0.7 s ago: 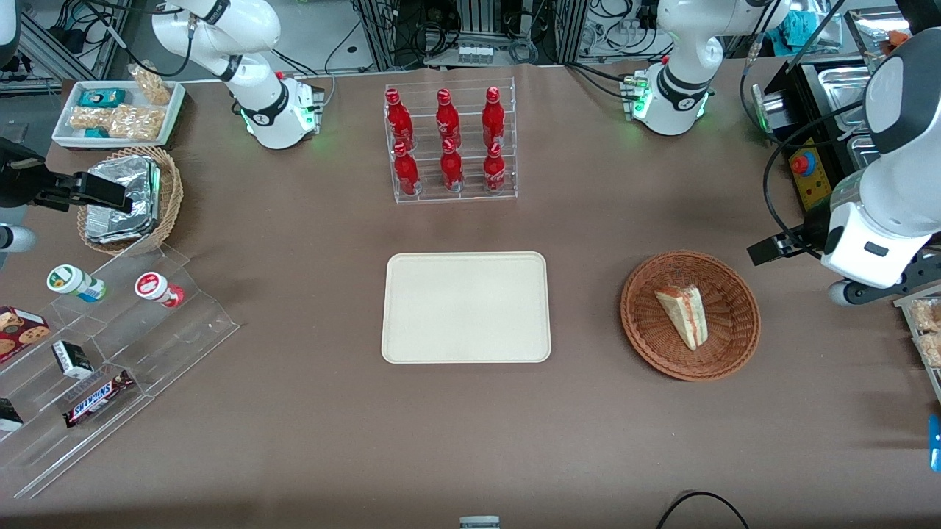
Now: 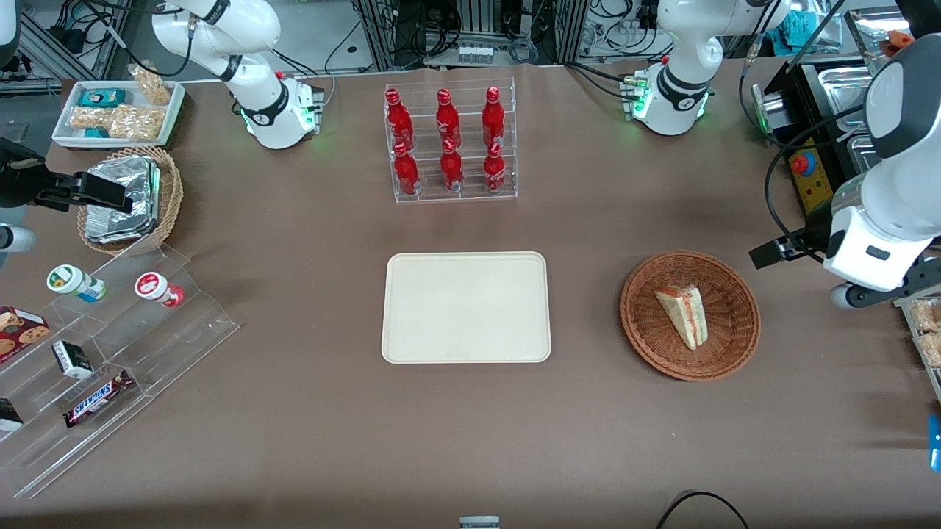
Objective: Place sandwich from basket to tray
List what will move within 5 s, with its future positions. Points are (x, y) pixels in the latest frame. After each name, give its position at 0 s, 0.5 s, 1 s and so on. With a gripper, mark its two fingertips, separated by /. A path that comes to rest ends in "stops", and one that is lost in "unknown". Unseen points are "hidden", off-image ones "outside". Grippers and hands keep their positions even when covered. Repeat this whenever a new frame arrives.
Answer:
triangular sandwich: (684, 314) (684, 314) (684, 314) (684, 314) (684, 314) (684, 314) (683, 318) (648, 320) (548, 303) (486, 292) (476, 291)
gripper: (758, 261)/(812, 242) (748, 269)/(799, 249) (716, 300)/(761, 281) (697, 325)/(733, 301) (676, 324)/(709, 302) (670, 315)/(701, 294) (677, 309)/(689, 300) (660, 312)/(667, 309) (547, 276)/(554, 275) (480, 260)/(486, 260) (476, 276)/(483, 275)

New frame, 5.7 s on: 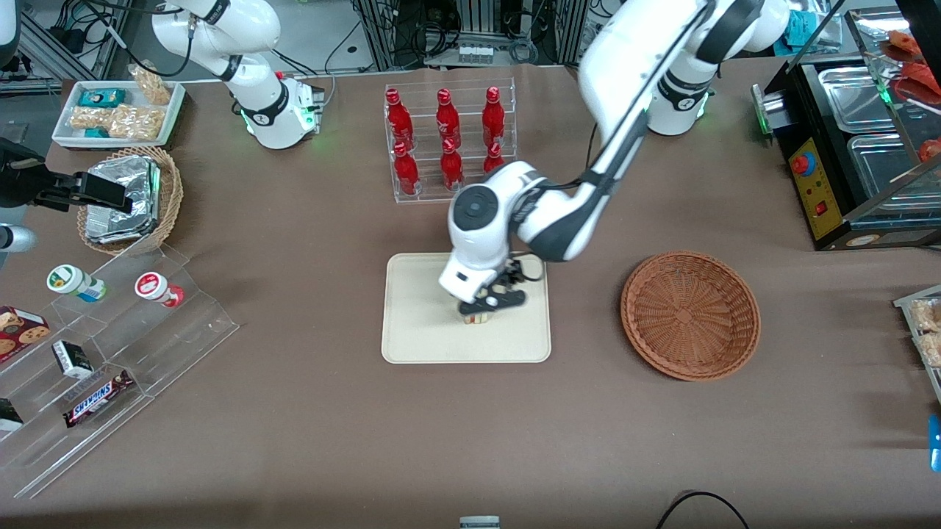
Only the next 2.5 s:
gripper: (469, 296)/(509, 288) (605, 282)/(654, 273) (743, 217)/(800, 205) (773, 199)/(835, 184) (769, 209)/(830, 193) (746, 233)/(802, 220)

